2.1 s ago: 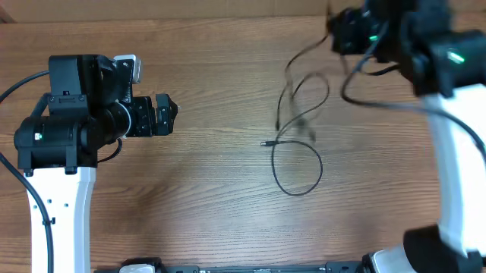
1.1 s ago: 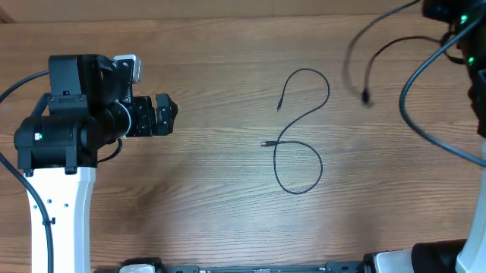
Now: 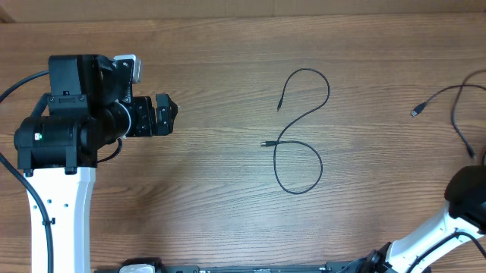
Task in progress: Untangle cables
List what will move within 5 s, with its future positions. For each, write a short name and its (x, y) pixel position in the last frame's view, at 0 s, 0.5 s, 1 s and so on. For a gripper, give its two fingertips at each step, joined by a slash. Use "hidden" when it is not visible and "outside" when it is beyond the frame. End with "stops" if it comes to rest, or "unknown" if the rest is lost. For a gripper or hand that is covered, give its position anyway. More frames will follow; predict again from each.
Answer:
black USB cable: (462, 106) (465, 129) (468, 133) stops
robot's right gripper: outside outside (478, 80)/outside (385, 70)/(411, 92) (293, 91)/(321, 103) (270, 124)/(293, 132) (273, 127)/(293, 135) (281, 132)/(287, 134) (284, 134)/(284, 134) (277, 131)/(287, 135) (275, 133)/(284, 136)

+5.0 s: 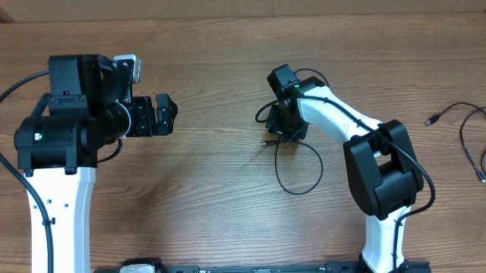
thin black USB cable: (301, 133) (301, 133) (303, 133) (317, 76) (335, 86) (335, 86) (335, 86) (335, 86) (335, 86) (338, 86) (339, 71)
robot's right gripper: (275, 133)/(284, 136) (278, 134)/(283, 136) (288, 135)/(288, 135) outside outside (382, 41)/(412, 64) (315, 77)/(346, 92) (288, 93)/(320, 100) (292, 107)/(322, 110) (306, 108)/(306, 108) (333, 50)/(333, 50)

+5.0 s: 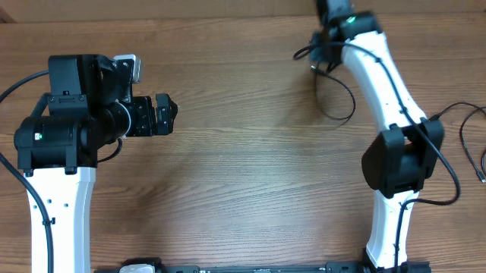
thin black USB cable: (339, 71) (338, 79) (338, 79) (338, 79) (341, 75) (352, 57) (478, 64) (480, 67) (457, 94) stops
robot's right gripper: (333, 50)/(333, 50) (399, 16)/(416, 24) (319, 60)/(343, 69) (296, 82)/(316, 88) (308, 86)/(308, 86) (396, 25)/(396, 25) outside outside (433, 33)/(461, 60) (339, 41)/(369, 61) (316, 46)/(347, 62)

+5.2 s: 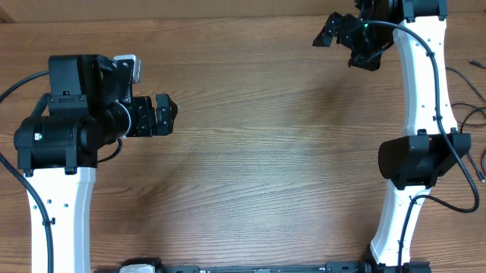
robot's left gripper: (134, 110)/(176, 108) (134, 110)/(176, 108) (133, 111)/(176, 109) (135, 116)/(177, 119) (134, 127)/(176, 134) (127, 138)/(172, 148) (130, 145)/(173, 154) (131, 161)/(170, 159) (126, 161)/(167, 159) stops

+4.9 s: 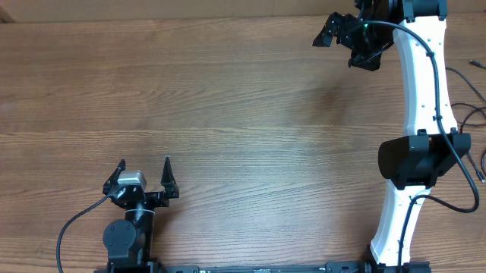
robot's right gripper: (316, 46)/(347, 62) (298, 31)/(336, 35) (292, 34)/(330, 38) (317, 73)/(355, 76) (328, 107)/(365, 110) (335, 128)/(371, 129) (341, 140)/(377, 139) (350, 145)/(386, 147) (356, 149)/(394, 153) (344, 155)/(386, 149) (345, 155)/(388, 149)

